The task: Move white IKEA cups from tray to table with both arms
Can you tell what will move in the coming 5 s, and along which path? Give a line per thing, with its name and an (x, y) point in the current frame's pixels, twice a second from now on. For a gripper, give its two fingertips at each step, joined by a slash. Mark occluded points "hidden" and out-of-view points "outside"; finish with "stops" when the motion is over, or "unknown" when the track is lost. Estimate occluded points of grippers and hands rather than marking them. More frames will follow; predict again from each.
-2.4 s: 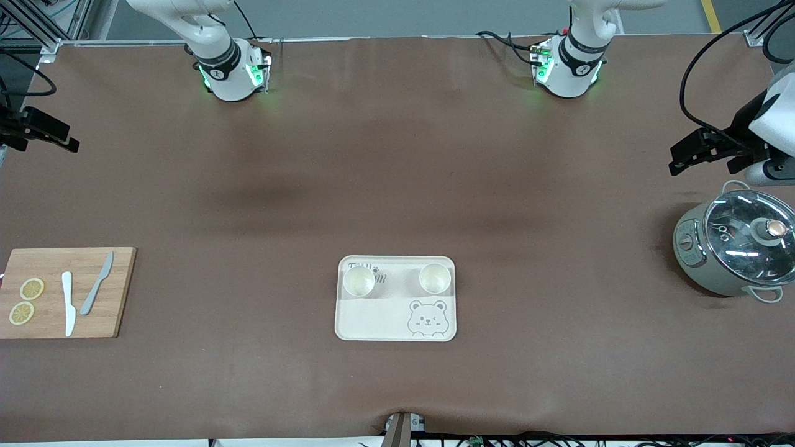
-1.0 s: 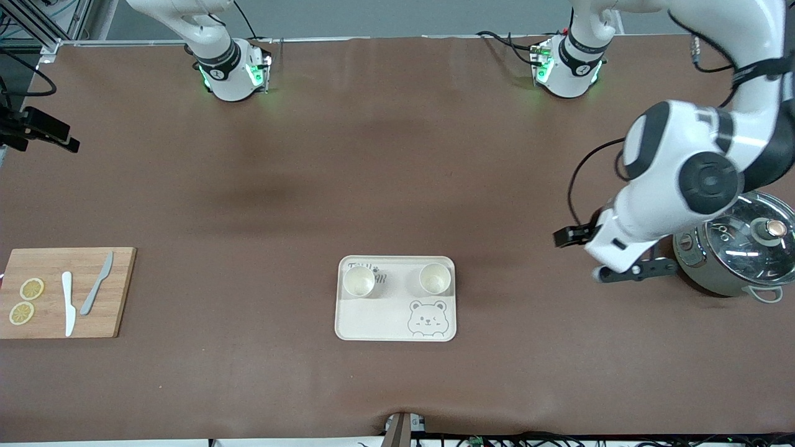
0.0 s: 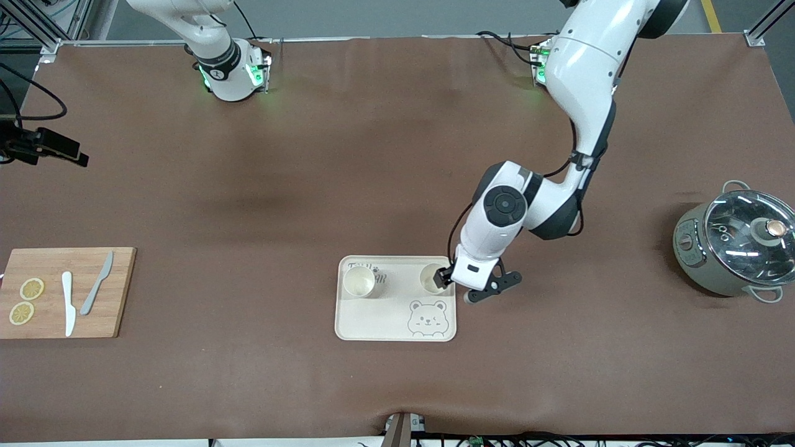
white cup: (435, 278) (435, 280) (441, 283) (480, 286) (555, 283) (586, 277) (585, 282) (581, 288) stops
white cup: (360, 281) (360, 281) (360, 281) (360, 281) (360, 281) (360, 281) (360, 281) (360, 281) (363, 281) (361, 280) (317, 272)
robot's left gripper: (443, 285)/(471, 273) (437, 282)/(451, 276) (443, 282)/(445, 282) (485, 285)/(486, 284) (567, 282)/(568, 282) (598, 275)/(599, 274) (594, 282)/(596, 281) (590, 288)/(592, 287) (586, 291)/(607, 282) (608, 276)/(641, 261) (643, 250)/(682, 237)
robot's right gripper: (39, 160)/(85, 162) (18, 162)/(63, 165) (52, 196)/(91, 197) (113, 241)/(148, 242) (201, 257)/(230, 271) (274, 262)/(299, 283) (314, 266)/(337, 289) (338, 265)/(360, 288) (346, 269)/(360, 283) (357, 274)/(357, 275) (309, 263)/(310, 264)

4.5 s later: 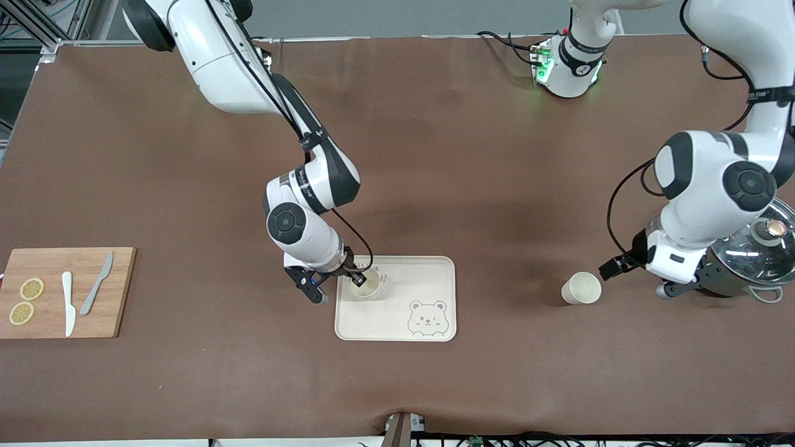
white cup: (365, 281) (324, 274) (247, 245) (185, 224) (184, 220) stops
robot's left gripper: (604, 277)/(638, 263) (639, 254)/(677, 240) (700, 209)/(746, 198) (737, 184)/(788, 176) (725, 174)/(779, 168) (690, 162)/(743, 155) (688, 164)/(740, 158) (691, 165)/(744, 158) stops
robot's right gripper: (357, 274)/(357, 275) (318, 266)/(318, 266) (231, 240)/(232, 240) (168, 222)/(168, 222) (164, 219)/(165, 219) (168, 217)/(169, 217) (149, 221)/(168, 221) (89, 242)/(126, 239) (37, 228)/(82, 227) outside/(52, 135) (5, 136)/(58, 137)

